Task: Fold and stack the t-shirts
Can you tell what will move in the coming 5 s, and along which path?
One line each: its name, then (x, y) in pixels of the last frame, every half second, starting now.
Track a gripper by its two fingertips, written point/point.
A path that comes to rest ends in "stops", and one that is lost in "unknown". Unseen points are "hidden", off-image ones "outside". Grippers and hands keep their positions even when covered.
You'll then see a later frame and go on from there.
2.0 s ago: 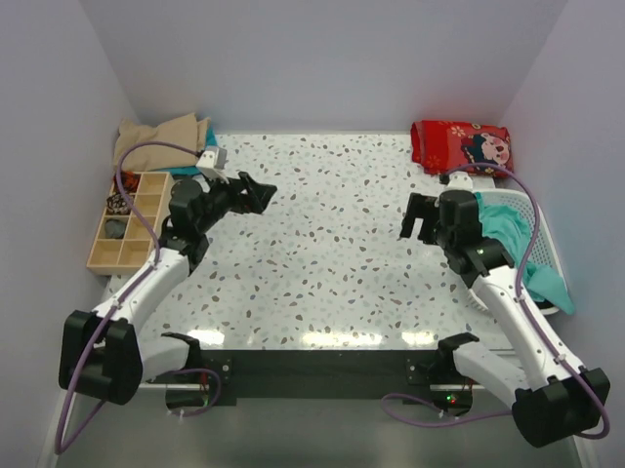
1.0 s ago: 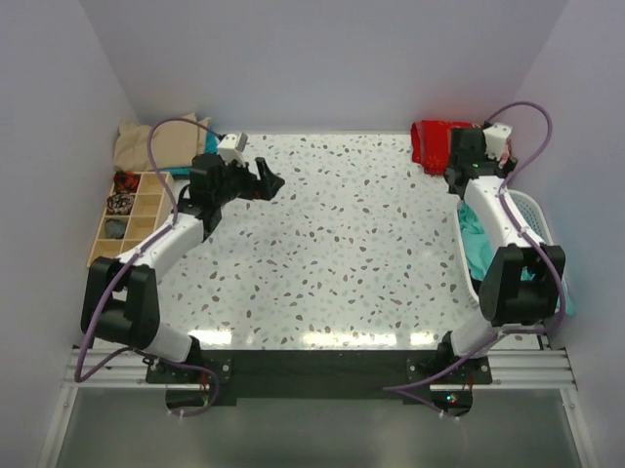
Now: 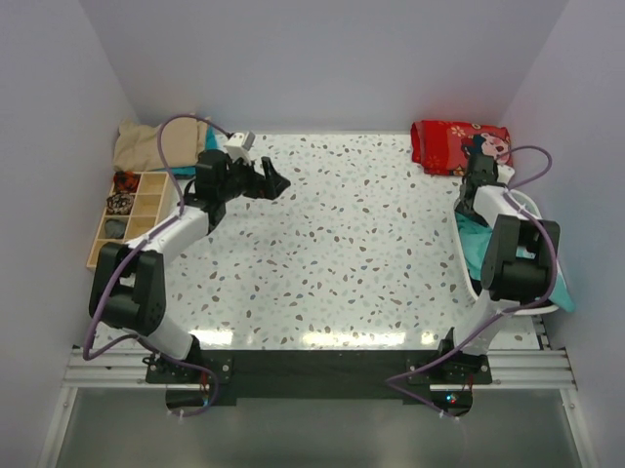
turquoise t-shirt: (509, 248) (509, 246) (501, 227) (432, 186) (308, 211) (316, 215) (370, 195) (359, 225) (337, 240) stops
robot's left gripper: (265, 177)/(289, 182) (266, 176)/(291, 181) (274, 174)/(296, 179) (270, 166)/(293, 171) (229, 153)/(261, 155) (219, 158)/(252, 159) (234, 165)/(265, 166) (216, 159)/(249, 157) (217, 163)/(249, 159) (239, 212)/(267, 209) (246, 228)/(272, 224)
robot's right gripper: (469, 215)/(483, 223) (483, 216)/(483, 216) (511, 164)/(511, 164) (448, 113)/(448, 113) (316, 156)/(316, 156) (335, 138)/(335, 138) (438, 68)/(438, 68) (292, 178)/(292, 178) (326, 193)/(346, 186) (361, 191)/(380, 190) (357, 166)/(374, 166)

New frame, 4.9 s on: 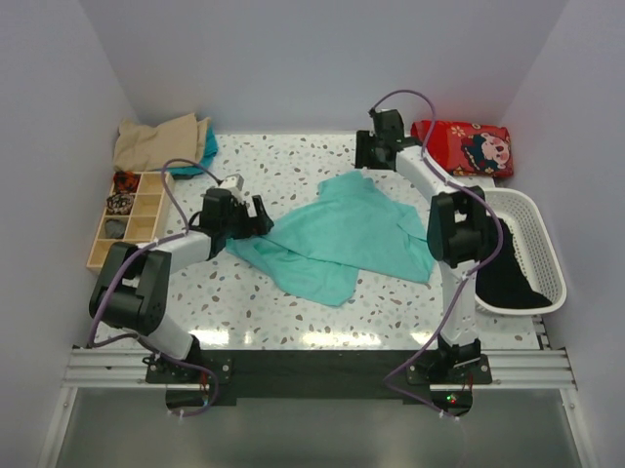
turquoise t-shirt: (337, 240) (337, 240) (337, 240) (327, 220) (300, 182) (294, 219) (302, 261) stops
robot's left gripper: (245, 226)/(272, 223) (248, 229)/(275, 226) (258, 228)/(272, 227) (267, 190)/(267, 190) (234, 104)/(234, 104) (253, 250)/(253, 250) (241, 253)/(270, 251) (212, 235)/(243, 225) (195, 238)/(225, 226) (173, 256)/(202, 239) (169, 261)/(197, 244)
robot's right gripper: (357, 165)/(374, 165) (359, 174)/(377, 175) (363, 186)/(365, 186) (366, 158)/(366, 158) (390, 75)/(390, 75) (377, 221)/(378, 221) (373, 237)/(395, 236) (339, 187)/(358, 186) (327, 165)/(346, 164) (324, 175)/(342, 174) (322, 173)/(340, 172)

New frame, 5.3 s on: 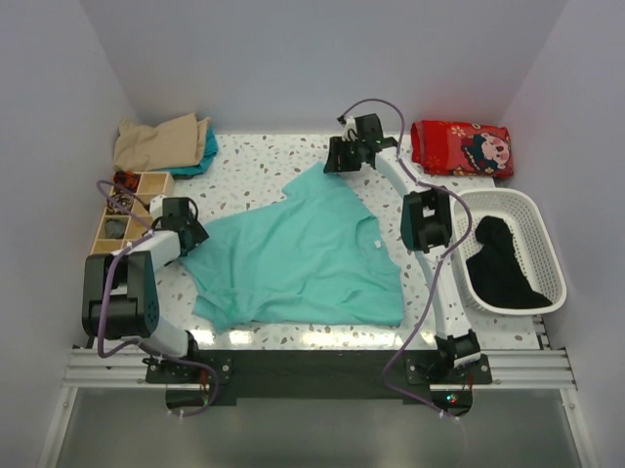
turquoise t-shirt: (303, 261) (305, 261) (305, 213) (312, 196) (315, 257) (321, 287) (324, 274) (327, 256) (329, 247) stops
robot's left gripper: (171, 255)/(196, 239) (192, 237)/(192, 237) (188, 177)/(188, 177) (167, 143)/(169, 144) (150, 191)/(152, 192) (196, 202)/(197, 202) (222, 216)/(223, 216) (223, 176)/(232, 172) (224, 179)/(229, 177) (272, 174)/(274, 174) (262, 200)/(264, 199)
robot's right gripper: (324, 172)/(335, 172) (333, 178)/(333, 178) (375, 126)/(375, 126) (454, 121)/(454, 121) (502, 167)/(502, 167) (400, 142)/(400, 142) (365, 164)/(365, 164) (363, 146)/(363, 146) (375, 147)/(375, 147) (375, 156)/(375, 156) (374, 156)/(374, 156)

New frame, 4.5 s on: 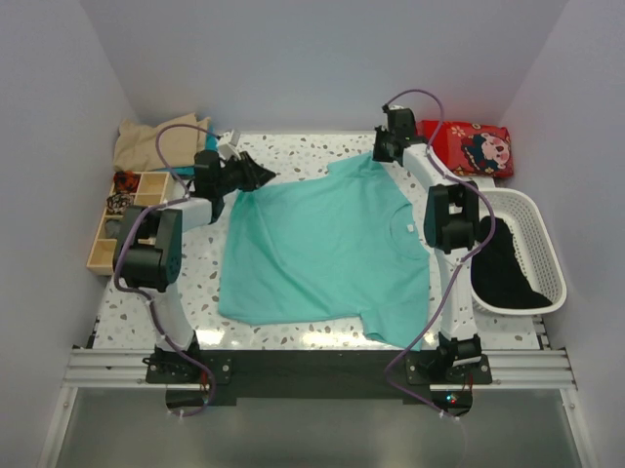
robot's left gripper: (272, 174)/(274, 174) (262, 200)/(264, 200) (249, 208)/(251, 208) (239, 212)/(247, 211) (240, 212)/(248, 210) (236, 218)/(246, 217) (241, 230)/(246, 229) (228, 260)/(234, 258) (222, 275)/(228, 271) stops
robot's right gripper: (375, 156)/(375, 156) (374, 156)/(374, 156) (378, 155)/(378, 155) (385, 152)/(388, 152) (368, 150)/(382, 151) (349, 190)/(361, 190) (349, 184)/(361, 185) (350, 183)/(363, 184) (358, 180)/(372, 181) (368, 176)/(382, 177) (350, 169)/(364, 168)

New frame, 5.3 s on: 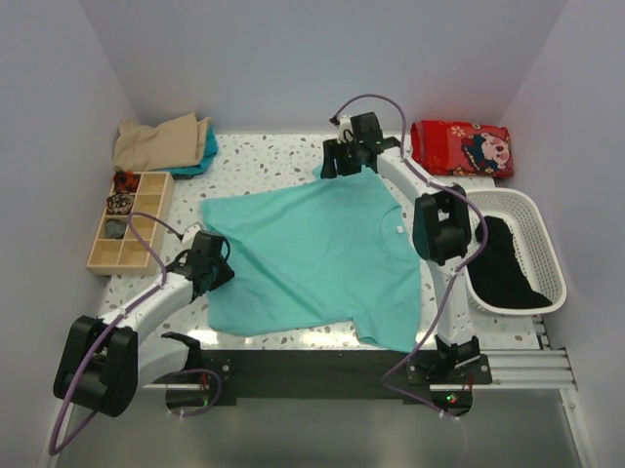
turquoise t-shirt: (320, 254) (321, 252) (325, 248) (325, 246) (325, 246) (325, 246) (325, 246) (325, 245) (330, 241) stops
robot's left gripper: (221, 279)/(229, 274) (222, 279)/(230, 274) (225, 280)/(234, 275) (213, 230)/(233, 223) (207, 217)/(225, 210) (212, 207)/(229, 200) (213, 208)/(226, 203) (222, 203)/(225, 202) (225, 189)/(230, 187) (234, 178)/(238, 176) (233, 178)/(240, 176)
robot's right gripper: (323, 176)/(337, 173) (331, 182)/(345, 180) (341, 170)/(355, 170) (349, 159)/(366, 159) (377, 143)/(395, 146) (364, 151)/(382, 155) (353, 153)/(368, 157) (352, 162)/(352, 162) (383, 162)/(383, 162) stops

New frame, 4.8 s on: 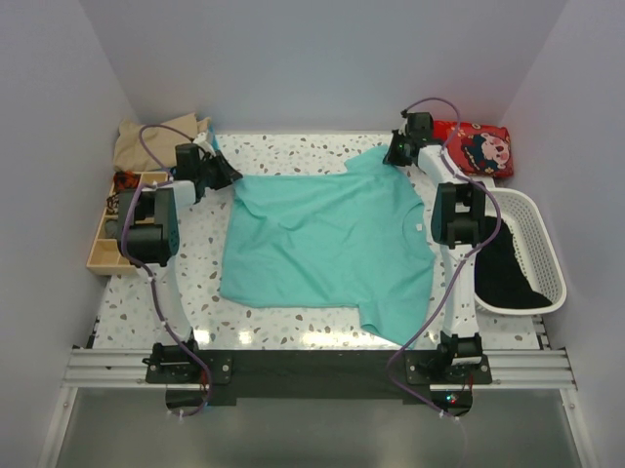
turquoise t-shirt: (334, 239) (334, 239) (334, 238) (335, 233) (335, 232) (335, 236) (335, 246) (336, 253) (336, 257) stops
robot's left gripper: (237, 177)/(241, 175) (228, 179)/(235, 176) (241, 177)/(241, 177) (237, 166)/(237, 166) (232, 171)/(232, 171) (236, 175)/(236, 175) (232, 189)/(232, 189) (229, 195)/(229, 195) (229, 207)/(230, 207) (209, 203)/(235, 193) (266, 189)/(287, 185)
robot's right gripper: (385, 161)/(385, 161) (384, 161)/(384, 161) (382, 160)/(383, 161) (391, 156)/(391, 156) (393, 149)/(393, 149) (391, 153)/(391, 153) (401, 188)/(402, 188) (416, 200)/(416, 200) (414, 223)/(414, 223) (415, 208)/(432, 214) (401, 209)/(418, 214)

